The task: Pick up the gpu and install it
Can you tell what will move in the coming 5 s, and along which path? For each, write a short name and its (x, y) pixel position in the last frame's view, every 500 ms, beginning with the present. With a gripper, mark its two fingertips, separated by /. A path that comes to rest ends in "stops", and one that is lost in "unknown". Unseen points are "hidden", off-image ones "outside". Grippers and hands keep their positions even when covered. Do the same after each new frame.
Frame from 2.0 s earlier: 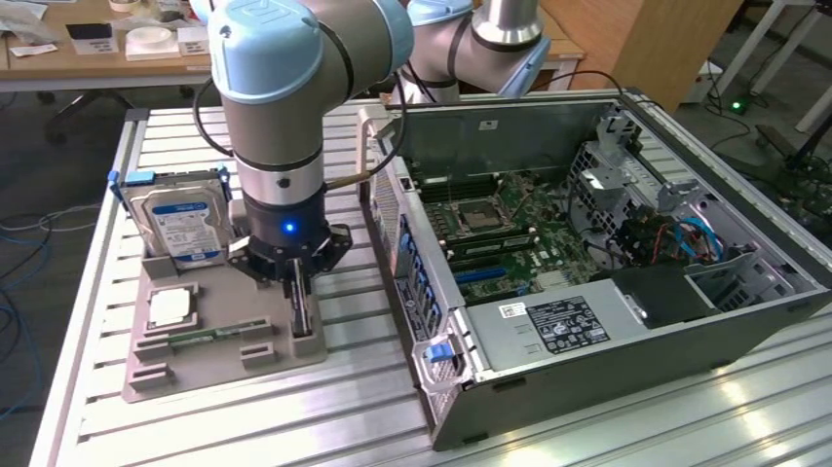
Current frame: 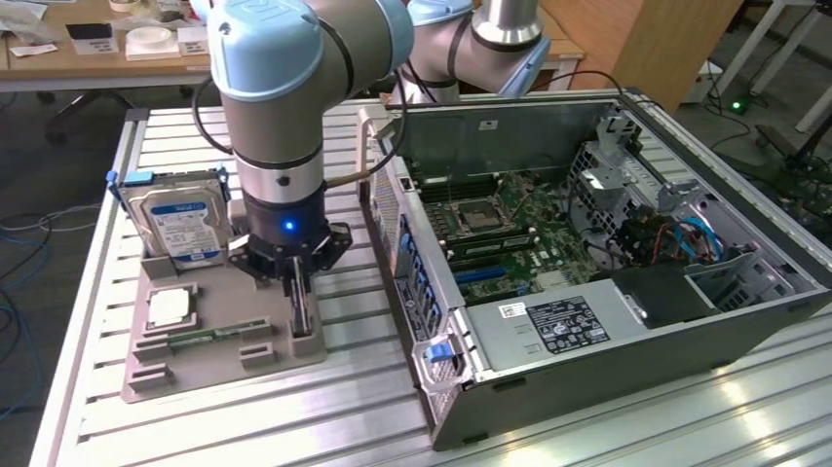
graphics card: (299, 293) (299, 291) (298, 288) (298, 285) (297, 281) (296, 277) (295, 273) (294, 268) (294, 263) (292, 256) (291, 250)
gripper: (304, 288)/(288, 290) (303, 284)/(288, 287) (303, 282)/(287, 284) (302, 278)/(287, 280) (302, 274)/(286, 276) (301, 269)/(285, 271) (301, 264)/(284, 267) (300, 260)/(284, 262) (299, 256)/(283, 258) (299, 251)/(282, 253) (297, 237)/(280, 239)

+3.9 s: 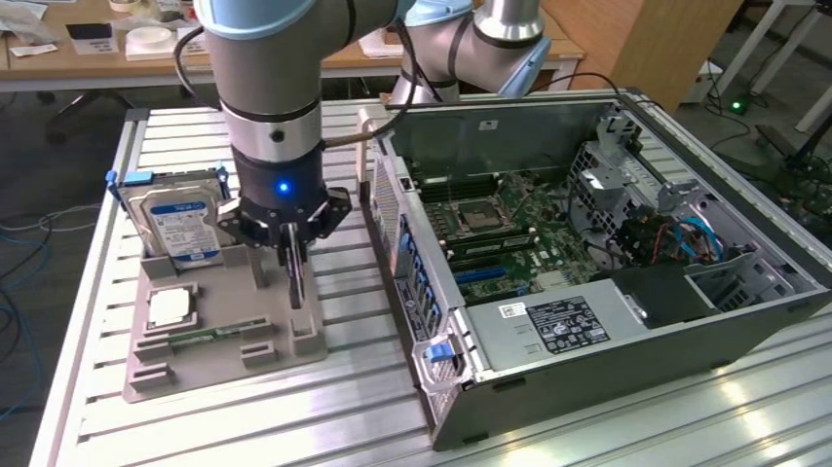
graphics card: (294, 265) (293, 258) (291, 251) (290, 244) (290, 239) (289, 236) (289, 233) (289, 231) (288, 228) stops
gripper: (299, 257)/(283, 259) (299, 253)/(282, 255) (297, 238)/(280, 240) (297, 234)/(280, 236) (296, 231)/(279, 233) (296, 228)/(279, 230) (296, 226)/(278, 228) (295, 224)/(278, 226) (295, 221)/(277, 223) stops

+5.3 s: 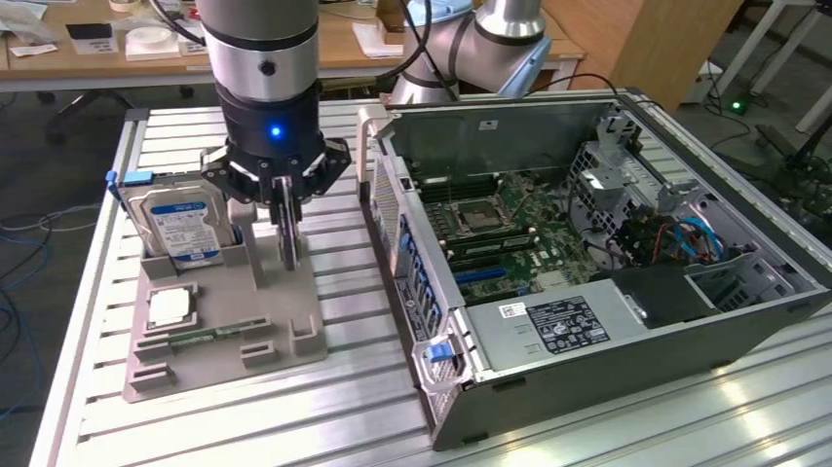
graphics card: (287, 222) (287, 220) (286, 218) (286, 215) (285, 213) (285, 210) (285, 208) (285, 206) (284, 204) stops
gripper: (294, 215)/(276, 217) (294, 213)/(276, 215) (293, 210)/(276, 212) (293, 208)/(275, 210) (293, 206)/(275, 207) (293, 203)/(274, 205) (292, 201)/(274, 203) (292, 199)/(274, 201) (292, 198)/(274, 200) stops

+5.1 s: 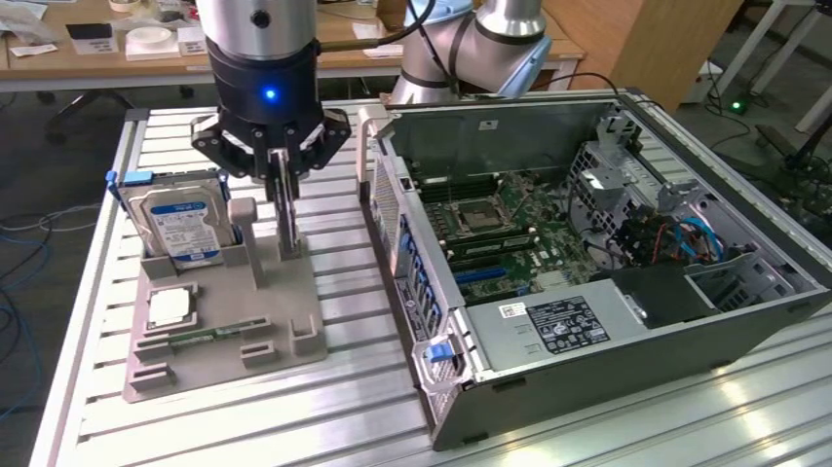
graphics card: (283, 198) (282, 195) (282, 191) (282, 188) (282, 186) (281, 183) (281, 181) (281, 177) (280, 174) stops
gripper: (291, 192)/(272, 194) (291, 189)/(272, 191) (290, 186)/(272, 188) (290, 184)/(271, 185) (290, 181)/(271, 183) (290, 179)/(270, 180) (289, 176)/(270, 178) (289, 174)/(270, 175) (288, 171)/(269, 173) stops

